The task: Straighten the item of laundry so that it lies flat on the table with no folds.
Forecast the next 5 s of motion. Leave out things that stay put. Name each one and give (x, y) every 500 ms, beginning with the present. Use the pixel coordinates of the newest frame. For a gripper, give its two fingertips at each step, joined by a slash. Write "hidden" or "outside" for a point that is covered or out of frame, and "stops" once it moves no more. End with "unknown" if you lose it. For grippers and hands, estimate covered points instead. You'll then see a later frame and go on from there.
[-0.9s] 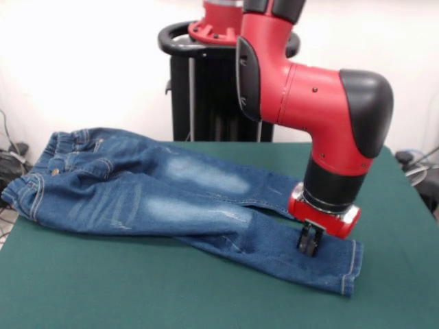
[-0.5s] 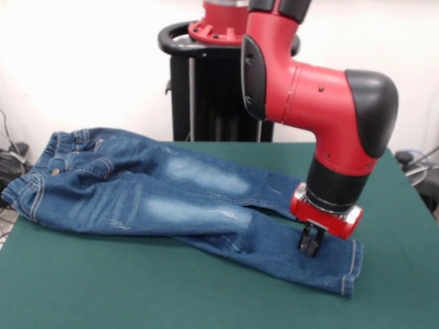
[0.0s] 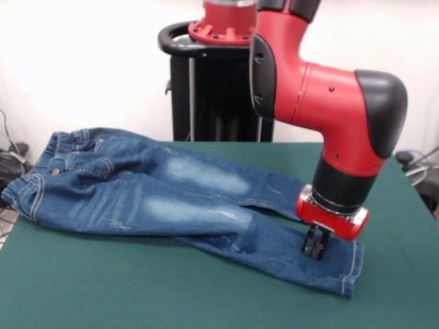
blue denim jeans: (176, 205) (176, 205) (176, 205) (176, 205) (176, 205) (176, 205) (177, 206) (182, 207) (194, 209) stops
gripper: (313, 255)/(313, 255) (330, 248)/(330, 248) (348, 237)/(348, 237) (352, 254)/(352, 254) (347, 272)/(347, 272) (347, 276)/(347, 276) (351, 279)/(351, 279) (364, 281)/(364, 281) (390, 280)/(390, 280) (391, 280)/(391, 280) (377, 274)/(377, 274)

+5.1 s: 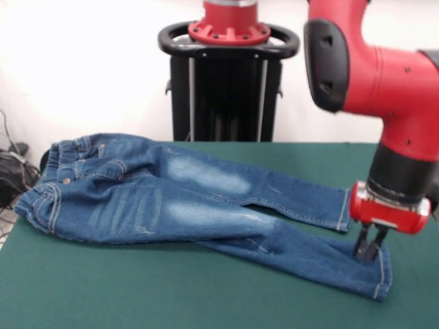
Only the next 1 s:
gripper: (367, 257)/(367, 257) (354, 216)/(354, 216) (336, 189)/(336, 189)

